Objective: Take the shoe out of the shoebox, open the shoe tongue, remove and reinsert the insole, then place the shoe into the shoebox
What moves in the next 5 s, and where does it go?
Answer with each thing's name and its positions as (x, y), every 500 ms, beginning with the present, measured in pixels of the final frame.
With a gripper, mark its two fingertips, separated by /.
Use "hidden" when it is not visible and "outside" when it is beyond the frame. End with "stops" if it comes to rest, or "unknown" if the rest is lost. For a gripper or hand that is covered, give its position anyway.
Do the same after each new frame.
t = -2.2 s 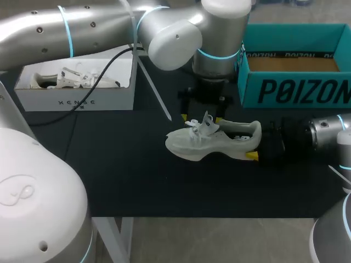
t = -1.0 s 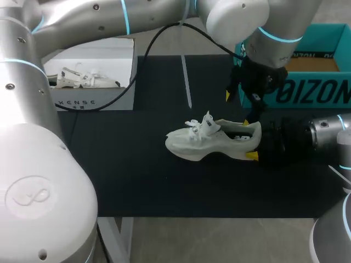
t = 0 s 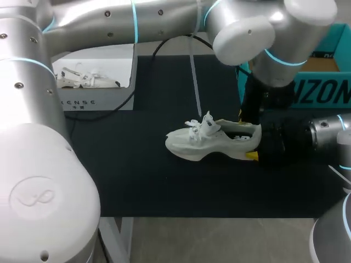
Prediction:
robot's left gripper: (242, 120)/(242, 124) (241, 129)/(241, 129) (235, 137)/(235, 137) (232, 146)/(232, 146) (229, 141)/(229, 146) (229, 139)/(229, 148) (229, 145)/(229, 147) (228, 142)/(228, 145) (229, 137)/(229, 139) (231, 130)/(231, 131) (233, 131)/(233, 131)

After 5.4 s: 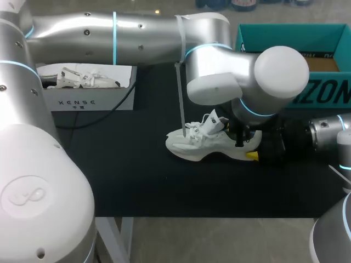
blue insole: (215, 140) (215, 138) (216, 138) (217, 138) (219, 137) (234, 129) (266, 102) (263, 76) (250, 67) (244, 50) (228, 32)
robot's left gripper: (231, 130)/(231, 130) (232, 130)/(232, 130) (242, 129)/(242, 129) (244, 124)/(244, 134) (242, 127)/(242, 134) (255, 126)/(255, 127) (286, 95)/(286, 96) (268, 65)/(268, 66) (254, 60)/(254, 61) (251, 43)/(251, 44) (225, 14)/(224, 15)

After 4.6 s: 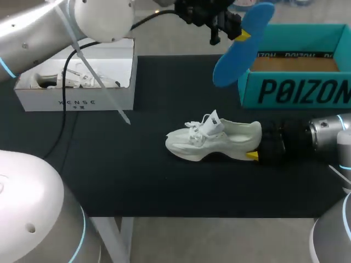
blue insole: (243, 46) (224, 28) (202, 8) (208, 4) (214, 0) stops
robot's left gripper: (245, 36)/(245, 38) (222, 11)/(222, 12) outside outside outside stops
robot's right gripper: (246, 155)/(243, 137) (246, 155)/(243, 137) (246, 155)/(243, 137) (246, 155)/(243, 137) (246, 155)/(243, 137) (246, 155)/(243, 137) (252, 151)/(249, 130) (273, 141)/(270, 119) (292, 124)/(287, 100) (290, 118)/(282, 93) (290, 117)/(281, 93)

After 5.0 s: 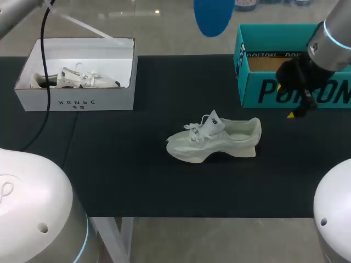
robot's right gripper: (290, 117)/(281, 93) (287, 117)/(279, 92) (288, 117)/(279, 92) (287, 117)/(279, 92) (275, 118)/(266, 94) (259, 125)/(251, 103) (250, 132)/(241, 110) (246, 131)/(238, 109) (246, 131)/(238, 110) (240, 134)/(236, 112) (241, 132)/(237, 112)

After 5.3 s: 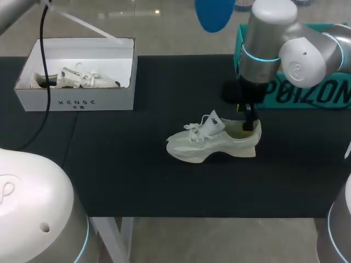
white sneaker: (214, 139) (214, 139) (214, 137) (216, 135) (221, 132) (219, 124) (229, 119) (231, 121) (234, 122) (236, 123) (237, 124)
robot's right gripper: (245, 133)/(241, 113) (245, 133)/(243, 120) (241, 128)/(241, 127) (243, 117)/(243, 116) (247, 115)/(247, 114) (249, 114)/(249, 113) (262, 117)/(262, 116) (269, 117)/(270, 116) (263, 131)/(264, 131) (259, 141)/(260, 140) (261, 141)/(263, 141)

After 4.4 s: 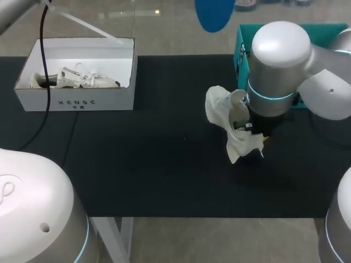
white sneaker: (235, 123) (237, 124) (236, 135) (235, 143) (231, 148) stops
robot's right gripper: (258, 140)/(260, 139) (260, 140)/(262, 140) (257, 157)/(258, 157) (257, 164)/(259, 164) (248, 168)/(253, 169) (237, 153)/(264, 156) (246, 139)/(273, 143) (246, 135)/(270, 144) (253, 118)/(267, 137) (256, 94)/(263, 119) (251, 75)/(252, 103)

